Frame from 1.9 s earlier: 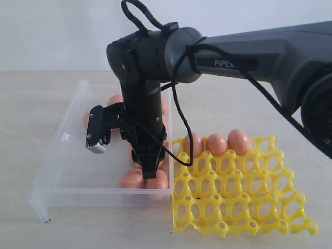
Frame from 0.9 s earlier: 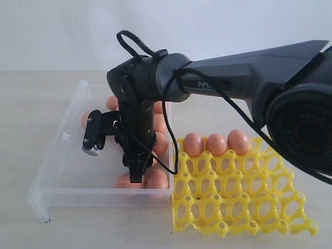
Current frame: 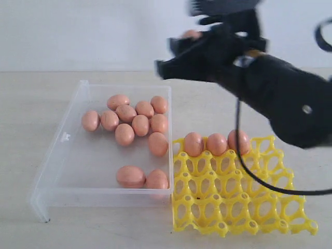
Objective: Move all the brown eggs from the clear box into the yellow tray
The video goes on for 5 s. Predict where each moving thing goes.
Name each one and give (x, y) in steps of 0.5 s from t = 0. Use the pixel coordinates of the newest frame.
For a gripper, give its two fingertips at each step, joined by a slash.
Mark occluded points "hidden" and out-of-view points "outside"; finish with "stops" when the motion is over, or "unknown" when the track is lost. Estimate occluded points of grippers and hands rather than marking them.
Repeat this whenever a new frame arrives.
brown egg: (191, 42) (286, 86) (277, 108) (267, 130) (263, 132) (264, 132) (266, 132) (261, 142) stops
brown egg: (131, 177) (131, 175) (131, 176) (131, 176) (131, 176) (134, 171) (137, 164) (143, 154) stops
robot's right gripper: (151, 56)/(178, 47) (275, 76)/(285, 78) (260, 117)/(269, 117) (250, 135)/(262, 131) (251, 128)/(263, 124) (250, 130)/(262, 126) (252, 129)/(264, 124) (251, 130)/(267, 125) (251, 114)/(273, 114) (268, 63)/(268, 63) (223, 74)/(224, 74)

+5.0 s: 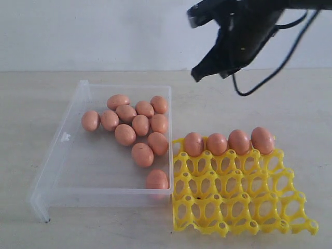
brown egg: (143, 155) (143, 155) (143, 155) (141, 157) (137, 153) hidden hidden hidden (183, 108) (189, 136) (195, 149)
robot's right gripper: (223, 74)/(224, 74) (149, 121)/(155, 116) (123, 145)/(149, 127) (122, 166)/(149, 149) (127, 171)/(147, 158) (36, 19)/(70, 6) (107, 47)/(142, 37) outside (167, 112)/(178, 103) (179, 137)/(194, 122) (181, 166)/(194, 148)

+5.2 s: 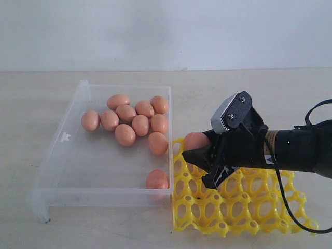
brown egg: (196, 146) (196, 146) (196, 146) (197, 164) stops
brown egg: (125, 135) (125, 135) (125, 135) (125, 135) (125, 135) (125, 135) (125, 135) (125, 135) (124, 127) (105, 85) (168, 70)
robot's right gripper: (184, 156)/(197, 139) (184, 156)/(197, 138) (183, 155)/(196, 139) (181, 157)/(198, 138) outside (157, 70)/(170, 65) (93, 113)/(123, 105) (106, 133)/(133, 122) (117, 143)/(136, 136) (89, 91)/(112, 84) (119, 106)/(145, 94)

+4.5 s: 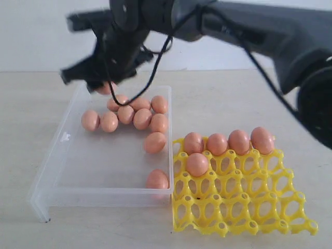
brown egg: (105, 85) (168, 70) (231, 56) hidden hidden (219, 71) (212, 131) (221, 135) (213, 141) (222, 162) (224, 163)
robot's right gripper: (89, 91)/(112, 84) (119, 106)/(145, 94) (226, 26)/(253, 29) (247, 21)/(266, 21) outside (206, 66)/(214, 67) (194, 132)/(205, 124) (208, 140)/(221, 131) (201, 148)/(212, 137) (201, 154)/(214, 142) (200, 148)/(214, 137)

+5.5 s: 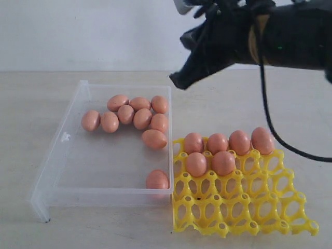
brown egg: (154, 139) (154, 139) (155, 140) (156, 139) (149, 98) (142, 57) (282, 67) (246, 57) (257, 124) (250, 149) (249, 154)
robot's right gripper: (183, 45)/(183, 45) (150, 83)/(150, 83) (137, 155)/(152, 130) (145, 152)/(157, 125) (135, 130)/(151, 117) (120, 54)/(148, 48) (331, 58)/outside (235, 47)/(243, 54) (240, 136)/(253, 133) (237, 147)/(251, 143) (235, 149)/(249, 144)

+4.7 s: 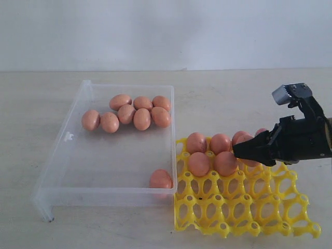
brown egg: (248, 151) (249, 156) (250, 161) (251, 164) stops
brown egg: (161, 181) (161, 181) (161, 181) (161, 181) (161, 181) (161, 181) (161, 181) (161, 181) (158, 179) (154, 177) (142, 165)
robot's right gripper: (235, 151)/(248, 145) (234, 149)/(250, 143) (233, 146)/(251, 141) (215, 106)/(222, 111) (116, 57)/(116, 57) (172, 102)/(172, 101) (136, 157)/(158, 139) (133, 177)/(158, 163) (127, 181)/(152, 170) (145, 194)/(168, 179) (120, 160)/(139, 147)

